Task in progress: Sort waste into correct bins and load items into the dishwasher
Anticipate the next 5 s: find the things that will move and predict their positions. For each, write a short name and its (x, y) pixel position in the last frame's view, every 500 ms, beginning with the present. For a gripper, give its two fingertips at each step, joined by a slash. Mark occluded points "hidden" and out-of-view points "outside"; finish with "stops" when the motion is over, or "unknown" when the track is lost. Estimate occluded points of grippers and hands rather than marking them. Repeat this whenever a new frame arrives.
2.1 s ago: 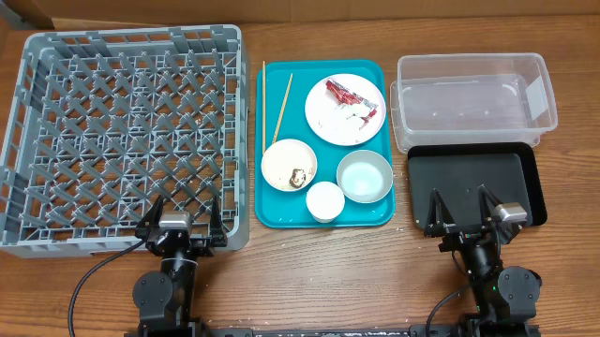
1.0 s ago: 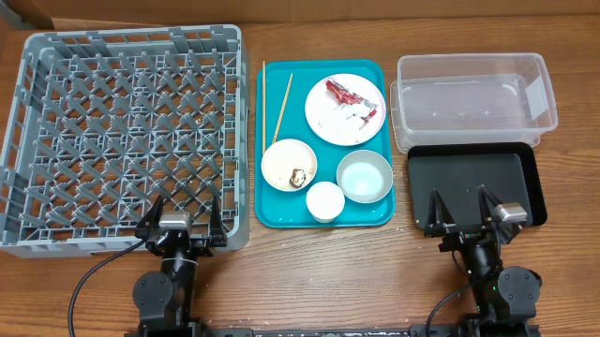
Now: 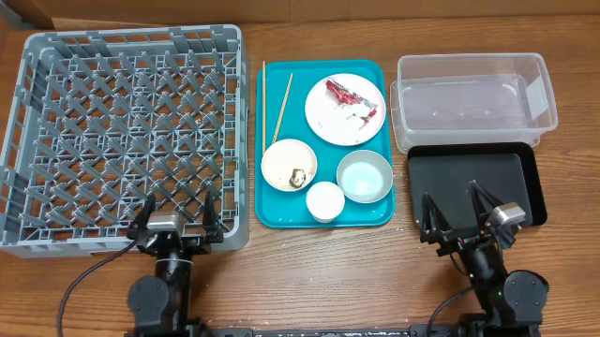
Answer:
crumpled white napkin: (341, 116) (341, 116) (341, 116) (341, 116) (341, 116) hidden (392, 48) (437, 102) stops
red wrapper: (352, 98) (352, 98) (352, 98) (352, 98) (352, 99) (352, 102) (355, 105) (355, 105) (355, 105) (354, 106) (350, 110)
robot's left gripper: (154, 196)/(206, 193) (113, 159)/(178, 155) (121, 133)/(181, 127) (150, 151)/(201, 144) (160, 151)/(207, 144) stops
robot's right gripper: (425, 195)/(469, 183) (425, 160)/(471, 141) (351, 77)/(396, 69) (316, 98)/(357, 92) (332, 131)/(357, 129) (347, 127)/(348, 127) (431, 54)/(431, 54) (389, 69)/(435, 74) (321, 98)/(359, 79) (335, 107)/(361, 94) (342, 111)/(348, 108)

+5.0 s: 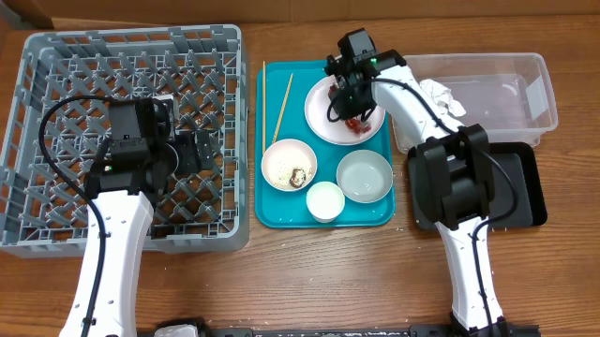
red wrapper: (350, 110) (383, 84) (426, 109) stops
pale pink bowl: (289, 165) (289, 165) (289, 165) (289, 165) (289, 165) (289, 165) (292, 168) (295, 168) (345, 168) (394, 168) (443, 168)
white rice: (289, 169) (289, 169) (289, 169) (289, 169) (289, 169) (289, 169) (292, 172) (296, 173) (348, 175) (399, 176) (451, 178)
brown food scrap: (297, 177) (297, 177) (297, 177) (297, 177) (297, 177) (297, 177) (305, 180) (307, 179) (357, 179) (406, 180) (456, 181)
robot's right gripper: (342, 111)/(348, 108) (383, 74)/(383, 74) (413, 96)/(447, 106) (364, 64)/(391, 74) (275, 126)/(291, 132) (263, 152)/(275, 156) (271, 166)/(272, 167) (273, 169)/(273, 169) (284, 127)/(284, 127) (397, 131)/(397, 131) (425, 160)/(425, 160)

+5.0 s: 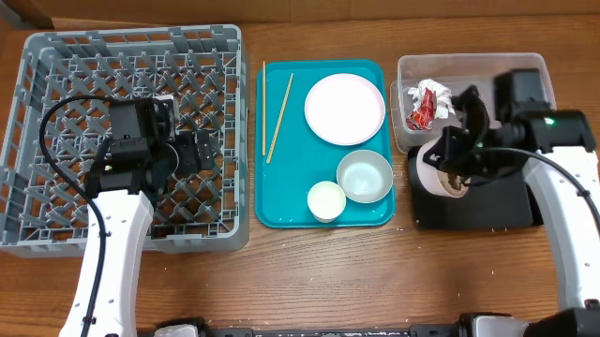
pale pink bowl: (443, 168) (449, 168) (455, 167) (460, 168) (463, 169) (462, 172) (458, 160) (451, 139) (378, 118) (317, 138) (303, 155)
white rice: (451, 178) (453, 190) (455, 202) (455, 203) (455, 200) (455, 197) stops
brown food scrap: (456, 181) hidden hidden hidden (472, 198) (472, 198) (472, 198) (472, 198) (472, 198) hidden hidden
robot's right gripper: (425, 160)/(425, 160) (447, 166)/(447, 166) (459, 162)/(459, 162) (467, 159)/(467, 159) (480, 157)/(480, 157) (479, 158)/(479, 158) (477, 161)/(477, 161) (468, 139)/(468, 140) (349, 112)/(349, 112) (287, 144)/(287, 144) (279, 171)/(284, 168)

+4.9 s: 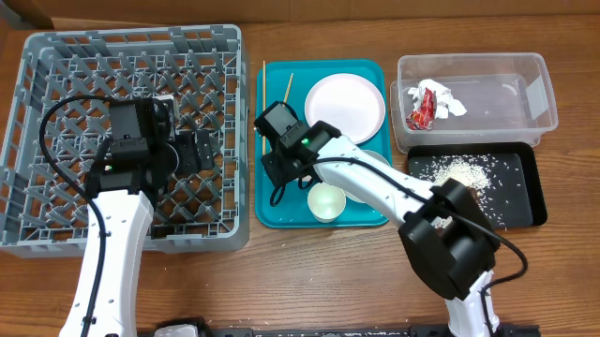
white cup: (325, 201) (325, 201) (325, 201) (327, 200) (327, 193) (287, 135) (250, 132) (236, 142) (228, 133) (210, 115) (195, 119)
robot's left gripper: (160, 152)/(207, 145) (159, 146)/(206, 139) (210, 144)/(252, 144) (211, 146)/(252, 141) (218, 145)/(255, 139) (238, 139)/(238, 134) (242, 141)/(237, 134) (241, 139)/(238, 135) (226, 112)/(225, 115) (166, 40)/(174, 39) (176, 144)/(202, 133)
robot's right gripper: (281, 168)/(283, 167) (263, 144)/(294, 134) (337, 145)/(371, 145) (339, 198)/(360, 199) (347, 192)/(347, 192) (311, 109)/(311, 109) (262, 138)/(262, 138) (249, 144)/(249, 143) (272, 124)/(292, 132) (316, 141)/(350, 153) (326, 144)/(363, 154)

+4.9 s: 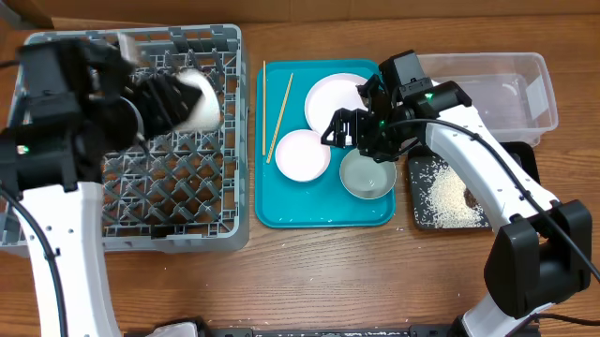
pale pink bowl: (303, 155) (303, 155) (303, 155) (303, 155) (303, 155) (303, 155) (303, 160) (289, 136) (157, 4) (185, 37) (201, 39)
white cup: (195, 101) (196, 190) (215, 211) (213, 217) (217, 214) (217, 214) hidden (217, 214) stops
robot's left gripper: (174, 113)/(196, 101) (179, 188)/(205, 179) (200, 207)/(225, 201) (187, 207)/(231, 198) (229, 113)/(278, 118) (269, 122)/(303, 135) (291, 146)/(291, 146) (265, 125)/(265, 125) (144, 5)/(144, 5) (173, 44)/(173, 44) (177, 50)/(179, 50)
robot's right gripper: (323, 143)/(360, 153) (329, 146)/(368, 156) (330, 147)/(369, 157) (330, 147)/(369, 157) (356, 127)/(398, 139) (398, 120)/(445, 136) (398, 122)/(445, 137) stops

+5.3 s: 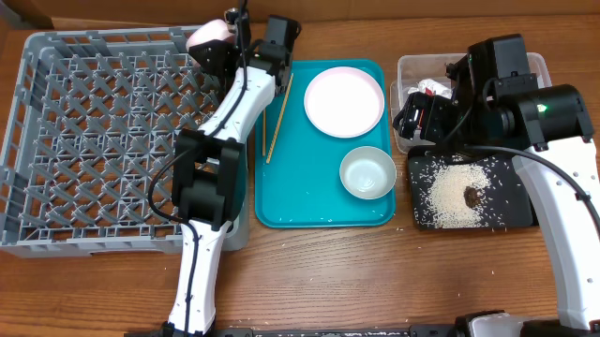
pale pink bowl: (210, 40) (216, 48) (217, 54) stops
light grey bowl: (367, 173) (367, 173) (367, 173) (365, 174) (363, 174) (340, 170) (235, 147) (190, 122) (186, 96) (185, 86) (187, 95)
robot's left gripper: (191, 52)/(200, 54) (203, 54)/(229, 65) (276, 59)/(320, 68) (316, 138)/(353, 145) (330, 158)/(355, 164) (331, 170)/(331, 170) (193, 118)/(194, 118) (135, 134)/(135, 134) (151, 98)/(151, 98) (167, 97)/(167, 97) (179, 107)/(179, 107)

